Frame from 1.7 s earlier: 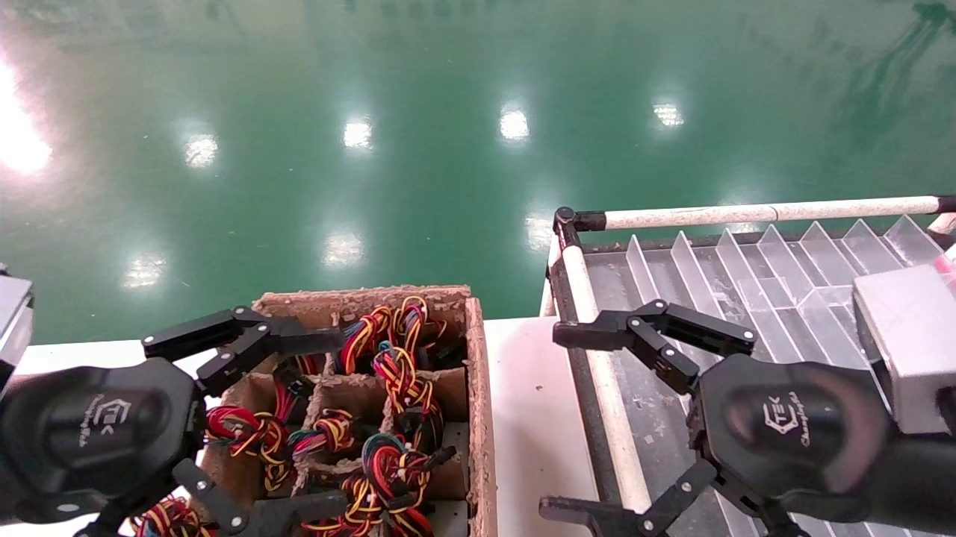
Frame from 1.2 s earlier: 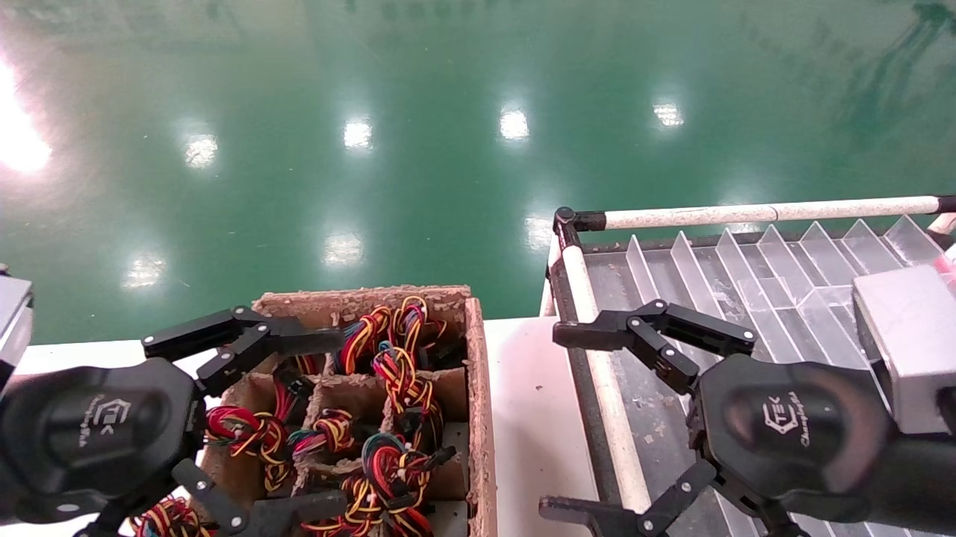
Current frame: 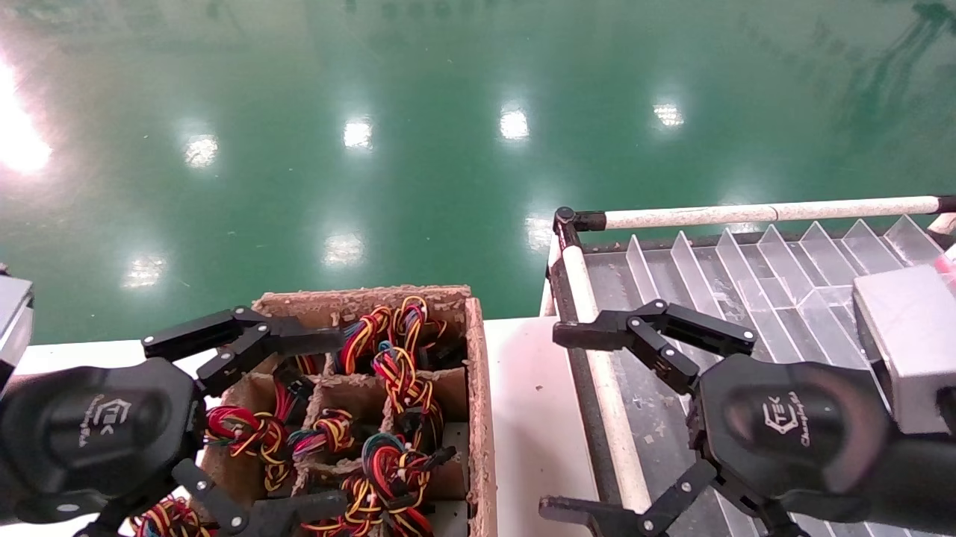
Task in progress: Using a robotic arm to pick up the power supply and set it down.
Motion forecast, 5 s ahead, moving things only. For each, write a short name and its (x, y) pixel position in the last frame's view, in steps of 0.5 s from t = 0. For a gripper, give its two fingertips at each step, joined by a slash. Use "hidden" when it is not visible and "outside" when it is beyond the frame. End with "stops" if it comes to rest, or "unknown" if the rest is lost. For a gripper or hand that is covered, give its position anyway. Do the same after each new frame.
robot's left gripper: (341, 506)/(342, 342) (341, 506)/(342, 342) (341, 506)/(342, 342) (341, 506)/(342, 342) (347, 497)/(347, 346) (363, 465)/(361, 366) (372, 428)/(371, 395) (373, 415)/(373, 407) stops
robot's right gripper: (571, 507)/(575, 367) (571, 507)/(575, 367) (571, 507)/(575, 367) (571, 507)/(575, 367) (572, 506)/(575, 366) (544, 465)/(555, 349) (431, 401)/(453, 321) (383, 405)/(406, 338) (382, 408)/(402, 356) (382, 392)/(392, 366) (388, 347)/(392, 337)

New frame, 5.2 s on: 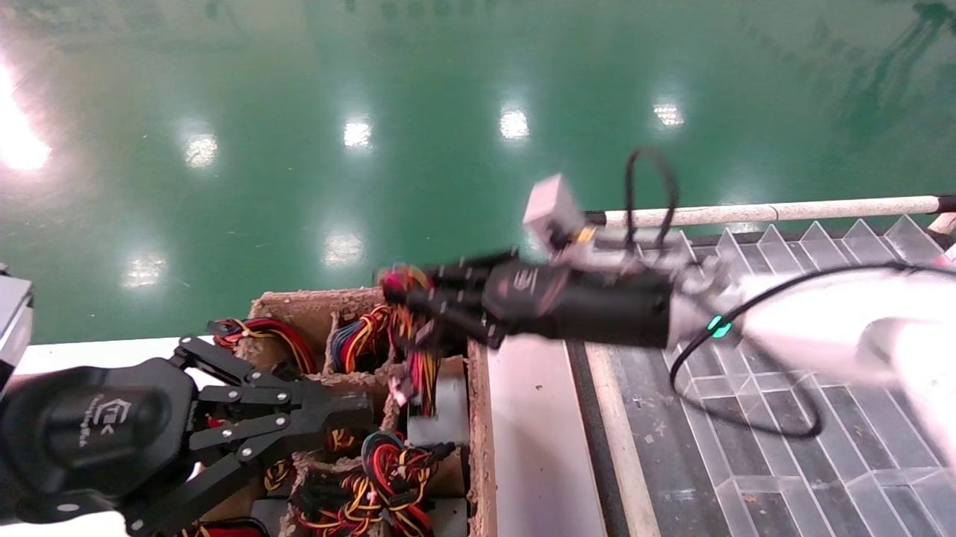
grey power supply with coloured cables: (426, 376) (464, 252) (555, 198) (653, 228) (651, 203) (627, 215) (624, 222) (623, 225) (611, 225) stops
robot's right gripper: (391, 293)/(396, 284) (428, 112)/(433, 103) (555, 50)/(560, 40) (652, 90)/(658, 83) (675, 82)/(681, 77) (628, 105)/(634, 100) (593, 131)/(598, 126) (584, 136)/(589, 130) (565, 118)/(578, 100) (549, 122)/(578, 82) (550, 170)/(586, 116)

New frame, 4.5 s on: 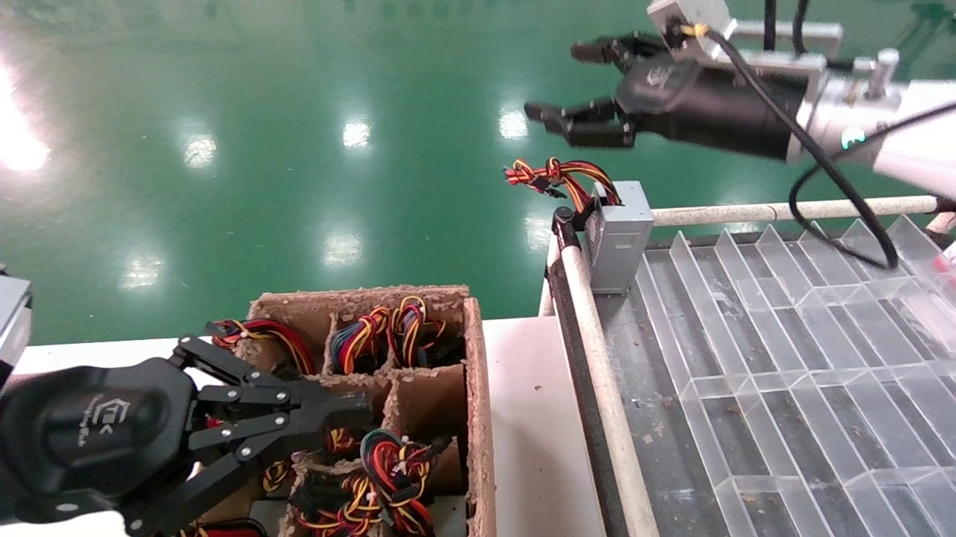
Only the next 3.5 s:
robot's left gripper: (373, 415)/(372, 406) (372, 422)/(372, 400) (366, 454)/(364, 373) (351, 490)/(350, 350) (341, 504)/(342, 341) stops
robot's right gripper: (549, 122)/(578, 82) (550, 170)/(586, 116) (557, 249)/(588, 179) (565, 402)/(580, 294) outside/(573, 386) (572, 517)/(574, 373) (572, 510)/(575, 369) (571, 507)/(575, 367)

